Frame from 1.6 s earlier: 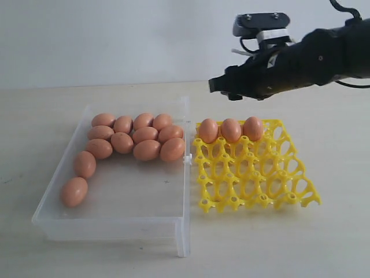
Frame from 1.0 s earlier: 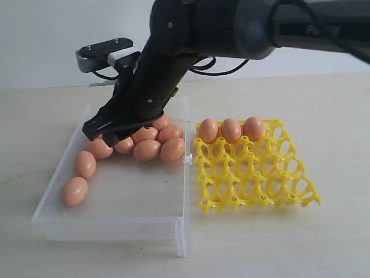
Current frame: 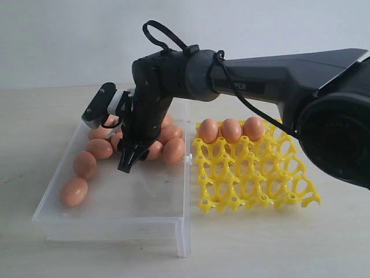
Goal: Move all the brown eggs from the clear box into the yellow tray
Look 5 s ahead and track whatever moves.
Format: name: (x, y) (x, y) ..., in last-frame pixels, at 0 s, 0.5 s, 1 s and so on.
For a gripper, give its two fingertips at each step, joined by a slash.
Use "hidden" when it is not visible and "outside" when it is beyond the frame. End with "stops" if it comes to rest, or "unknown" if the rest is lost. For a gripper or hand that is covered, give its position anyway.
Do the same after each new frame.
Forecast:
brown egg: (150, 150) (148, 151) (145, 152) (129, 149) hidden hidden hidden hidden hidden hidden (278, 127)
robot's right gripper: (131, 162)/(141, 140) (136, 173)/(149, 151) (133, 171)/(146, 153) (119, 166)/(138, 152) (136, 128)/(159, 117) (285, 110)/(310, 109) (275, 106)/(298, 104) (268, 121)/(290, 119) (267, 124)/(289, 122) (267, 124)/(289, 122) (267, 119)/(291, 117)

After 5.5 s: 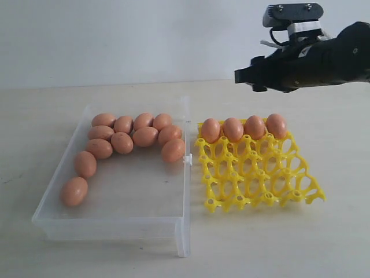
clear plastic box: (123, 174) (123, 174) (123, 174) (122, 174) (121, 174) (117, 173) (116, 172) stops
robot's right gripper: (245, 78)/(272, 74) (148, 122)/(167, 114) (94, 176)/(118, 161) (65, 153)/(93, 144) (68, 162)/(95, 154) (70, 163)/(94, 156) (78, 139)/(78, 139) (66, 138)/(87, 130) (71, 156)/(95, 145) (69, 159)/(96, 145) (67, 161)/(95, 148)

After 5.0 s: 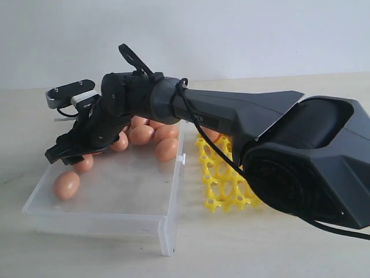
brown egg: (118, 141) (117, 139) (114, 138) (111, 137) hidden (106, 142) hidden (101, 152) stops
brown egg: (142, 135) (140, 134) (139, 133) (137, 131) (137, 131) (134, 138) (132, 145) (132, 146) (131, 147) (131, 147) (125, 145)
brown egg: (82, 160) (81, 159) (79, 156) (77, 154) (75, 158) hidden (65, 174) stops
clear plastic box: (114, 170) (113, 168) (110, 165) (106, 164) (105, 164) (102, 174) (100, 184) stops
robot's right gripper: (67, 161)/(94, 147) (68, 170)/(95, 156) (65, 163)/(93, 150) (75, 146)/(78, 145) (60, 157)/(83, 147) (66, 215)/(84, 205) (100, 233)/(114, 219) (81, 146)/(109, 136) (104, 149)/(130, 146) (109, 147)/(136, 148) (109, 139)/(135, 144)

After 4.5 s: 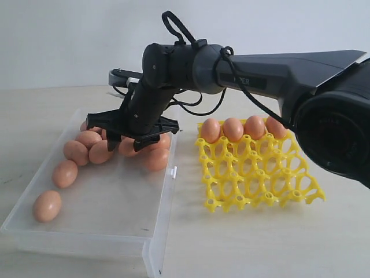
brown egg: (101, 152) (100, 153) (99, 155) (99, 155) (99, 155) (99, 155) (99, 155) (100, 154) (96, 143) (90, 126) hidden
brown egg: (131, 147) (125, 145) (119, 142) (119, 142) (119, 142) (121, 142) (124, 143) (126, 143) (125, 143) (119, 148) (106, 160)
robot's right gripper: (109, 147)/(136, 148) (109, 139)/(135, 144) (109, 139)/(134, 143) (98, 122)/(124, 117) (86, 139)/(113, 133) (85, 148)/(111, 142) (88, 156)/(113, 150) (89, 157)/(113, 151) (87, 158)/(109, 152) (75, 116)/(100, 110) (110, 103)/(136, 96)

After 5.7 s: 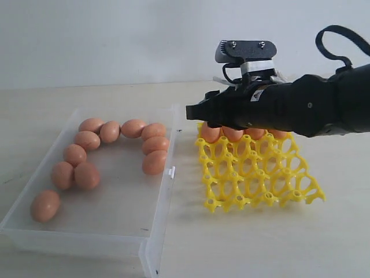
brown egg: (87, 176) (86, 176) (86, 176) (86, 175) (86, 175) (86, 175) (87, 176) (89, 176) (96, 177) (113, 178) (111, 180)
brown egg: (62, 175) (62, 175) (62, 175) (62, 175) (62, 175) (62, 175) (64, 176) (65, 177) (71, 179) (82, 182) (83, 183)
clear plastic box: (98, 185) (98, 185) (98, 185) (98, 185) (98, 185) (98, 185) (100, 186) (102, 186) (108, 187) (122, 189) (124, 189)
robot's right gripper: (198, 110)/(223, 108) (202, 137)/(225, 134) (203, 135)/(225, 132) (202, 137)/(224, 134) (199, 137)/(226, 134) (197, 126)/(225, 123) (130, 145)/(157, 132) (121, 191)/(145, 176) (145, 186)/(167, 171) (125, 136)/(149, 122) (94, 154)/(120, 139)

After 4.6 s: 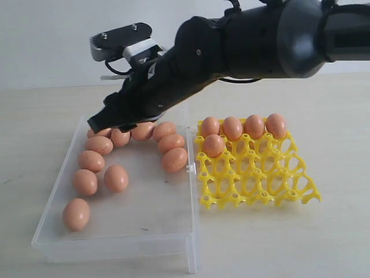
brown egg: (116, 178) (110, 180) (105, 181) (106, 181) (113, 177) (123, 162) (132, 147) hidden hidden hidden hidden
robot's right gripper: (110, 125)/(135, 111) (91, 157)/(117, 142) (92, 174)/(118, 162) (92, 177)/(119, 167) (96, 183)/(122, 172) (98, 185)/(120, 174) (105, 150)/(127, 138) (189, 114)/(214, 107) (228, 120)/(253, 117) (219, 121)/(242, 118) (220, 127)/(242, 124)

